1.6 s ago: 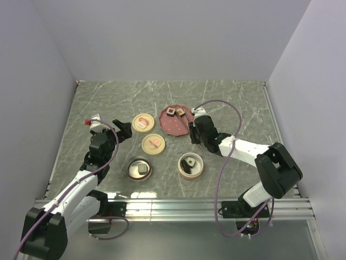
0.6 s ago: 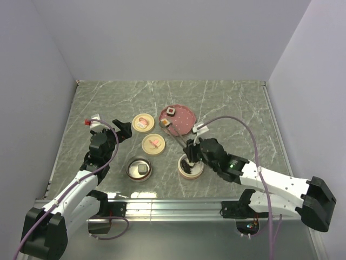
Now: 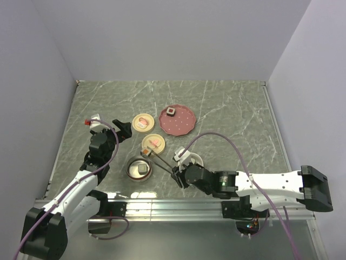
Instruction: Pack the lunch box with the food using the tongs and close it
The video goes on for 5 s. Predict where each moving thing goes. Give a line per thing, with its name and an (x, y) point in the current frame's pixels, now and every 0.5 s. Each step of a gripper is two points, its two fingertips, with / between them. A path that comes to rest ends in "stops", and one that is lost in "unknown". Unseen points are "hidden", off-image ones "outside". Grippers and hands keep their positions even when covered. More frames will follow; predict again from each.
metal tongs: (160, 163) (157, 169) (155, 174) (155, 173) (156, 172) (160, 159) (173, 136) (179, 127) (178, 125) stops
sushi roll with orange centre: (146, 152) (143, 159) (140, 164) stops
robot's right gripper: (172, 174)/(176, 171) (169, 184)/(172, 180) (169, 185)/(172, 180) (169, 185)/(173, 180) (168, 185)/(173, 179) (169, 176)/(175, 170) (181, 147)/(188, 144) (184, 140)/(191, 138) (180, 134)/(187, 132) stops

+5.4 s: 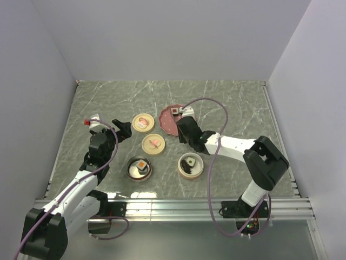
metal tongs: (180, 123) (184, 126) (179, 134) (167, 151) (158, 167) (156, 176) (154, 181) (151, 182) (150, 178) stops
sushi roll with red centre: (175, 112) (177, 114) (169, 119) (153, 137) (142, 156) (140, 166) (138, 171) (134, 173) (134, 169) (134, 166) (133, 168)
robot's right gripper: (181, 134)/(187, 133) (187, 135)/(192, 134) (183, 144)/(188, 142) (173, 163)/(178, 160) (170, 181)/(174, 177) (170, 189)/(174, 184) (168, 192)/(172, 187) (164, 193)/(167, 188) (164, 189)/(167, 184) stops

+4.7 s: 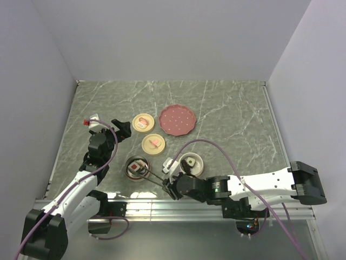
metal tongs: (151, 177) (149, 178) (147, 178) (147, 178) (148, 175) (156, 160) (184, 130) (208, 129) (213, 127) stops
robot's right gripper: (163, 188)/(167, 183) (161, 189)/(165, 184) (160, 189)/(163, 184) (160, 188)/(164, 182) (159, 188)/(164, 180) (164, 172)/(170, 167) (189, 142)/(196, 140) (210, 136)/(217, 136) (211, 134)/(217, 136) (212, 132)/(219, 134) (212, 134)/(220, 136)

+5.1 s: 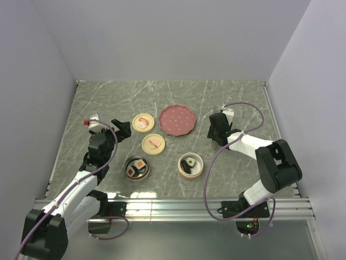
beige lid with pink tab: (154, 145) (154, 145) (154, 145) (154, 145) (154, 145) (154, 145) (154, 145) (154, 145) (156, 142) (156, 141) (156, 134)
robot's left gripper: (113, 128)/(128, 122) (113, 128)/(128, 122) (113, 128)/(128, 122) (113, 128)/(128, 122) (131, 132)/(147, 128) (143, 139)/(158, 135) (148, 142)/(160, 139) (150, 143)/(159, 141) (153, 140)/(158, 138) (155, 138)/(156, 138) (155, 131)/(155, 131)

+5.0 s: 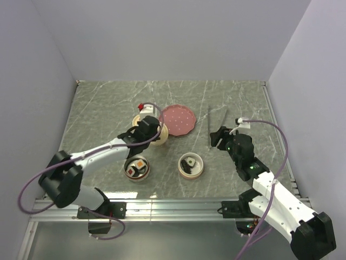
round steel-lined lunch box: (137, 168) (137, 168) (137, 168) (139, 168) (144, 170) (149, 174) stops
beige lid with pink tab: (156, 134) (141, 146) (137, 160) (139, 166) (144, 167) (149, 171) stops
robot's left gripper: (155, 131)/(155, 131) (138, 143)/(138, 143) (133, 159)/(133, 159) (136, 163)/(136, 163) (141, 163)/(141, 163) (146, 170)/(146, 170) (143, 171)/(148, 170) (139, 171)/(146, 169) (138, 171)/(144, 169) (140, 172)/(143, 171) (141, 172)/(145, 170)
robot's right gripper: (211, 133)/(222, 135) (211, 133)/(222, 134) (211, 133)/(222, 134) (210, 133)/(221, 134) (210, 133)/(221, 134) (211, 133)/(221, 134) (201, 136)/(211, 135) (177, 158)/(185, 152) (164, 166)/(168, 162) (154, 179)/(155, 176) (146, 185)/(148, 182)

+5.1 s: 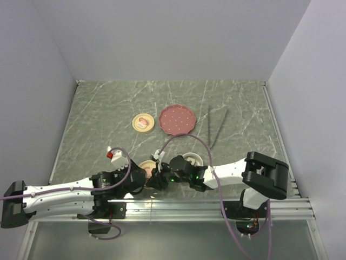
round steel-lined lunch box: (149, 175) (149, 177) (149, 176) (150, 173) (150, 167) (152, 161) (155, 155) stops
beige lid with pink tab: (148, 173) (149, 174) (149, 174) (150, 170) (150, 165) (152, 158) (155, 152) stops
robot's left gripper: (141, 172)/(144, 170) (143, 171)/(145, 169) (143, 168)/(145, 166) (142, 162)/(145, 160) (139, 154)/(144, 152) (139, 149)/(144, 147) (138, 144)/(148, 140) (138, 118)/(148, 114) (144, 119)/(154, 114) (141, 122)/(150, 117) (142, 120)/(150, 116)
robot's right gripper: (146, 185)/(147, 182) (140, 185)/(142, 182) (140, 184)/(141, 182) (142, 180)/(143, 178) (141, 172)/(143, 170) (143, 166)/(144, 164) (160, 158)/(164, 153) (175, 147)/(182, 141) (183, 147)/(189, 142) (184, 148)/(190, 143) (185, 149)/(191, 144)

